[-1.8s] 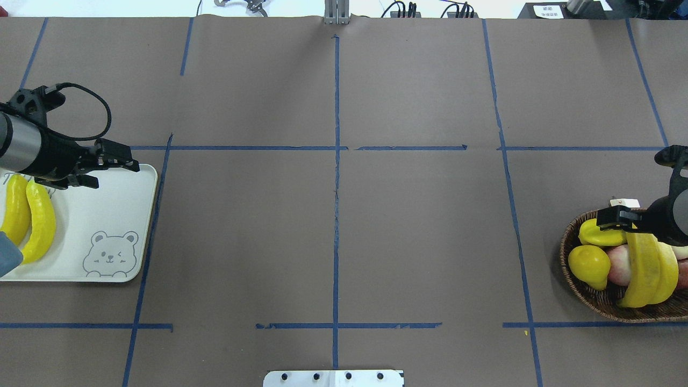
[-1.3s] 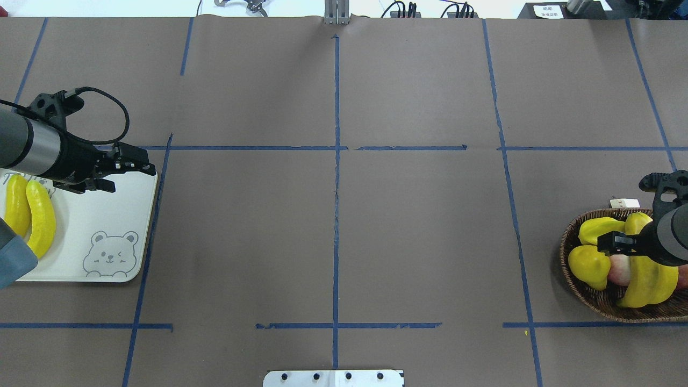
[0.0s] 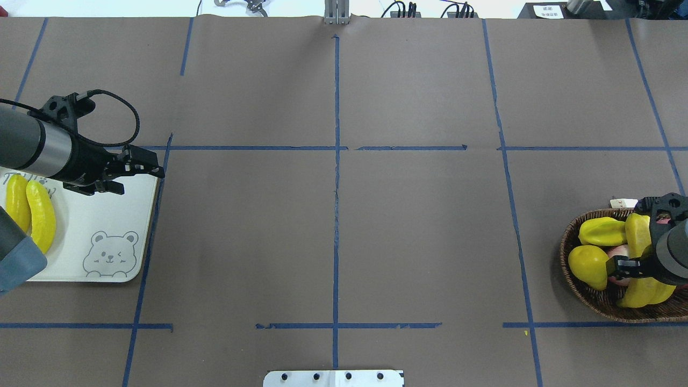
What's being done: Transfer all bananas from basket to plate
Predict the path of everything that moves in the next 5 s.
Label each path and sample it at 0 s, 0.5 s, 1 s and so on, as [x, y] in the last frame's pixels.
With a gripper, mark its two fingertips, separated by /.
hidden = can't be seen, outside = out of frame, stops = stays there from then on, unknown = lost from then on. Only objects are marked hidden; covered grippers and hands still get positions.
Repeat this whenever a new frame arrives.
thick yellow banana: [642, 261] [647, 257] [632, 244] [573, 212] [514, 179] [449, 189] [381, 211] [330, 227] [326, 226] [322, 225] [312, 221]
robot's left gripper: [126, 188]/[163, 174] [131, 192]/[168, 178] [138, 195]/[175, 181] [146, 191]/[183, 178] [183, 174]/[219, 158] [242, 184]/[277, 166] [284, 190]/[318, 167] [316, 206]/[351, 184] [328, 210]/[353, 196] [334, 206]/[346, 198] [323, 204]/[336, 196]
robot's right gripper: [616, 274]/[667, 276] [628, 278]/[650, 279] [651, 264]/[675, 265] [631, 224]/[653, 224] [519, 189]/[538, 187] [403, 213]/[423, 210] [340, 236]/[360, 233] [319, 247]/[340, 243] [316, 249]/[336, 246] [313, 249]/[343, 244] [308, 247]/[357, 241]

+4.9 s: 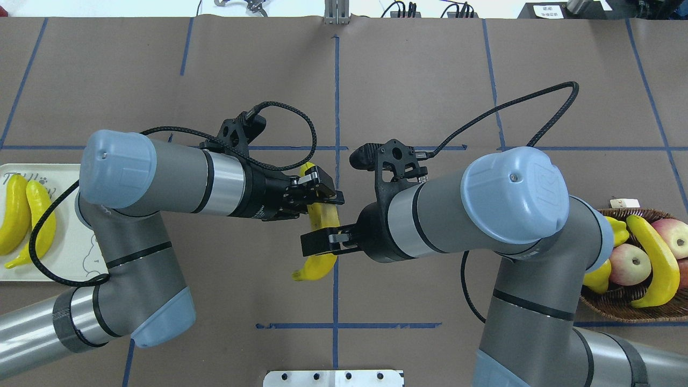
thick yellow banana: [319, 224] [250, 211] [150, 214] [86, 220] [61, 220] stops
robot's left gripper: [328, 205]/[341, 197] [264, 189]/[279, 183] [156, 198]/[172, 195] [92, 201]/[108, 201] [67, 202]/[84, 201] [49, 198]/[82, 195] [37, 179]/[85, 173] [72, 163]/[119, 153] [116, 164]/[161, 150] [128, 170]/[173, 156] [131, 171]/[176, 157]
robot's right gripper: [308, 248]/[356, 242] [329, 237]/[377, 232] [357, 215]/[403, 214] [370, 207]/[416, 207] [371, 206]/[417, 206] [377, 202]/[423, 203] [422, 194]/[467, 197] [524, 211]/[571, 217] [607, 223]/[650, 229] [652, 244]/outside [660, 262]/outside

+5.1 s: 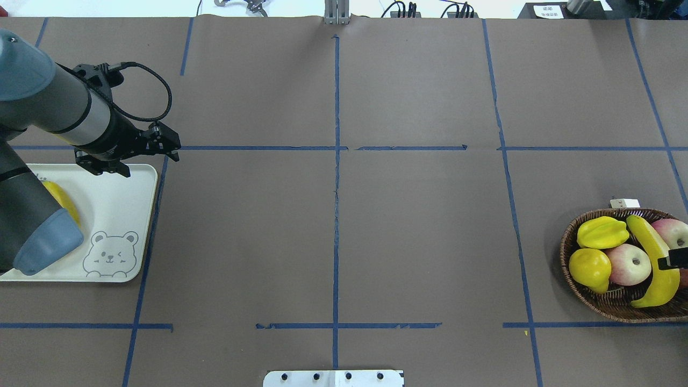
slender yellow banana: [658, 262] [658, 262] [658, 262] [658, 262] [659, 260] [659, 247] [654, 216] [579, 167] [472, 148] [388, 159] [349, 171]
robot's left gripper: [131, 171]/[176, 157] [131, 171]/[176, 157] [131, 171]/[176, 157] [131, 171]/[176, 157] [130, 172]/[175, 158] [130, 171]/[175, 157] [132, 172]/[176, 158] [139, 170]/[184, 156] [177, 160]/[220, 147] [237, 150]/[271, 131] [284, 158]/[313, 135]
robot's right gripper: [659, 264]/outside [656, 276]/outside [654, 283]/outside [651, 285]/outside [653, 285]/[669, 287] [654, 276]/[670, 278] [652, 246]/[667, 249] [588, 190]/[602, 192] [463, 174]/[478, 174] [383, 190]/[401, 190] [345, 203]/[363, 202]

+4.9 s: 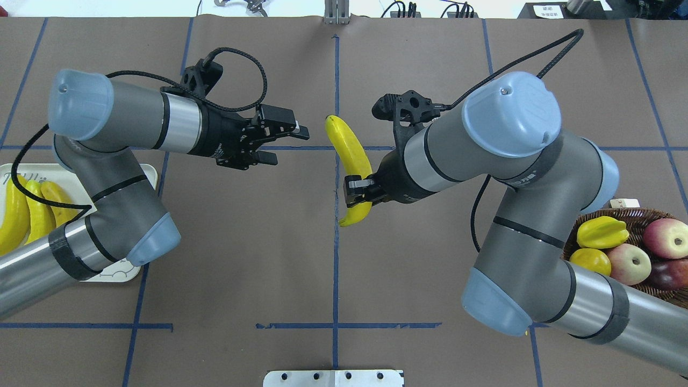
slender yellow banana: [353, 170] [336, 176] [333, 177] [329, 178] [321, 177] [233, 180] [148, 193] [105, 213] [98, 221] stops
robot's left gripper: [277, 158]/[306, 135] [308, 157]/[338, 130] [323, 168]/[351, 144] [333, 165]/[344, 156] [326, 163]/[337, 154] [255, 158]/[267, 152] [145, 180]/[158, 177] [101, 202]/[116, 198] [87, 206]/[115, 200] [51, 182]/[97, 177] outside/[5, 137]
robot's right gripper: [350, 201]/[368, 200] [330, 207]/[349, 205] [328, 208]/[346, 206] [324, 208]/[351, 206] [317, 202]/[364, 202] [353, 170]/[399, 173] [401, 149]/[445, 155] [416, 143]/[460, 150] [431, 135]/[476, 142] [512, 118]/[560, 109] [638, 89]/[681, 74]

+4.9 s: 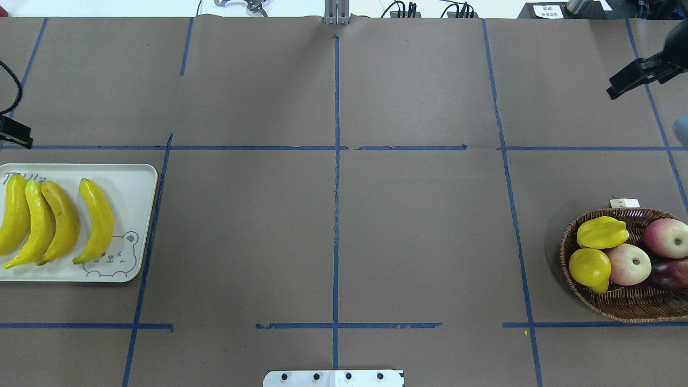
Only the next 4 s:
robot's left gripper: outside/[26, 144] outside outside outside outside stops
robot's right gripper: [616, 94]/[660, 79] outside outside outside outside outside outside outside outside

